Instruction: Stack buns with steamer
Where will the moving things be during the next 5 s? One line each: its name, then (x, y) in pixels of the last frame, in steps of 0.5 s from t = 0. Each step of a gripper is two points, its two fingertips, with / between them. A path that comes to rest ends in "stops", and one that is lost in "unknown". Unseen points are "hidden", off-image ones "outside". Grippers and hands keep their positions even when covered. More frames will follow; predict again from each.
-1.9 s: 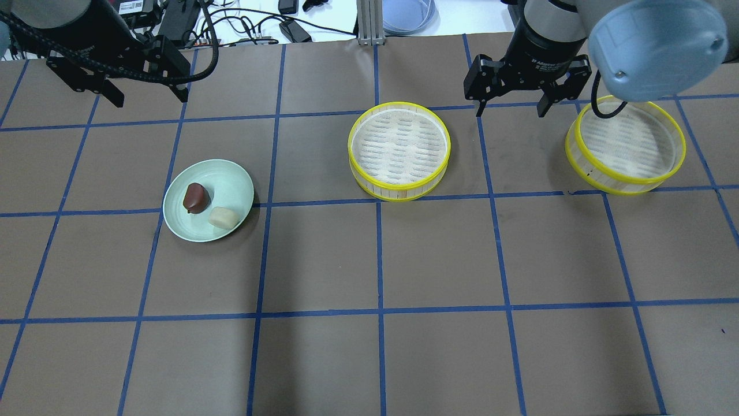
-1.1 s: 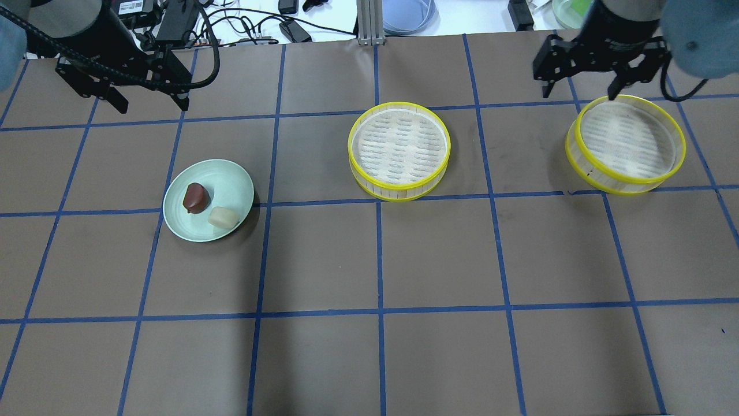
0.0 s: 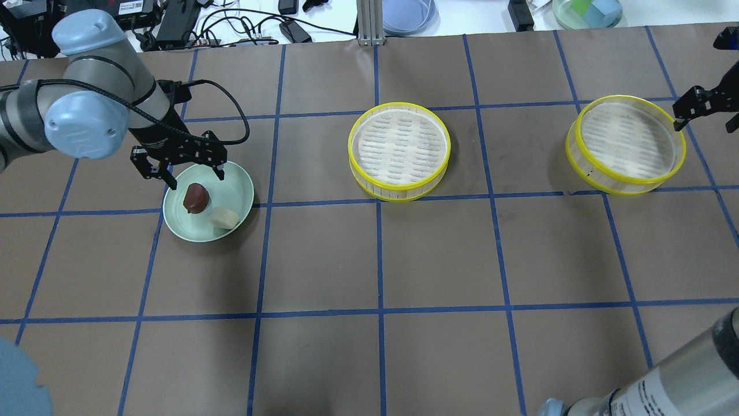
white bun: (224, 217) (224, 217) (224, 217) (221, 208) (216, 156) (256, 118) (335, 117) (366, 144) stops
yellow-rimmed steamer basket: (625, 144) (625, 144) (625, 145) (627, 156) (627, 154) (629, 143) (624, 128) (584, 113) (550, 117) (507, 122) (473, 125)
robot's left gripper: (180, 188)/(223, 178) (199, 206)/(238, 196) (206, 216)/(236, 209) (217, 205)/(223, 204) (206, 148)/(209, 147) (278, 106)/(280, 106) (351, 121)/(354, 120) (364, 136)/(368, 136) (347, 126)/(378, 121) (255, 97)/(295, 93) (157, 124)/(198, 124)
robot's right gripper: (678, 129)/(726, 131) (672, 142)/(715, 143) (661, 150)/(693, 151) (667, 154)/(681, 154) (672, 152)/(675, 152) (678, 137)/(682, 137) (668, 121)/(672, 121) (631, 110)/(635, 110) (605, 111)/(610, 111) (561, 119)/(566, 120) (501, 128)/(505, 128)

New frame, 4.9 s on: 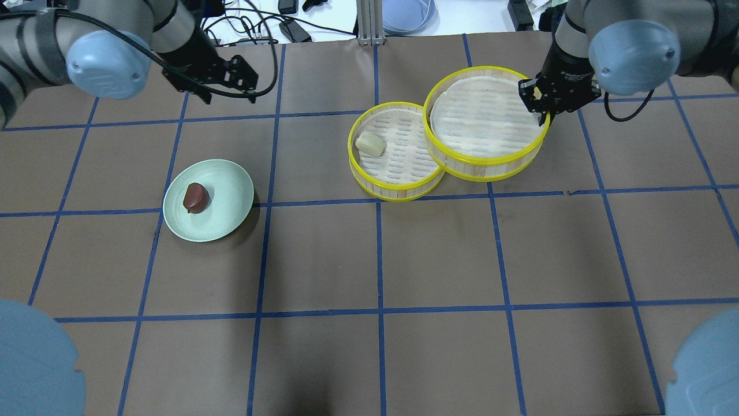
brown bun: (195, 198) (195, 198) (195, 198) (197, 199) (194, 193) (179, 172) (188, 148) (227, 120) (277, 98) (350, 100) (380, 106)
yellow-rimmed steamer basket: (486, 124) (437, 127) (401, 129) stops
robot's left gripper: (174, 112)/(216, 112) (156, 161)/(196, 158) (176, 189)/(213, 185) (187, 200)/(220, 196) (202, 201)/(209, 200) (181, 183)/(187, 182) (182, 143)/(187, 142) (217, 109)/(222, 108) (291, 87)/(295, 85) (359, 96)/(363, 93) (378, 106)/(382, 104)
robot's right gripper: (521, 126)/(526, 127) (465, 131)/(469, 132) (453, 139)/(457, 140) (447, 139)/(451, 140) (447, 141)/(451, 141) (448, 140)/(452, 141) (447, 142)/(453, 144) (440, 137)/(462, 142) (458, 117)/(506, 122) (495, 108)/(552, 107) (499, 113)/(559, 114)

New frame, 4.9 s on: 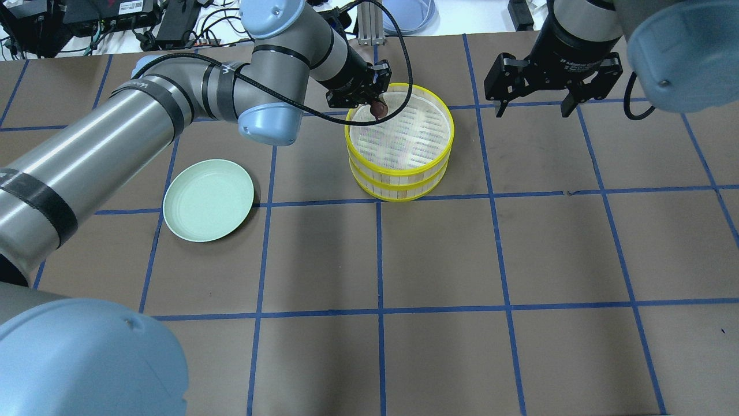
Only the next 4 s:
brown bun: (378, 106) (386, 106) (394, 106) (403, 106) stops
robot's left gripper: (377, 103)/(381, 101) (369, 111)/(391, 99) (357, 104)/(394, 82) (302, 89)/(343, 70) (186, 91)/(236, 81) (121, 116)/(179, 108) (116, 120)/(174, 112) stops

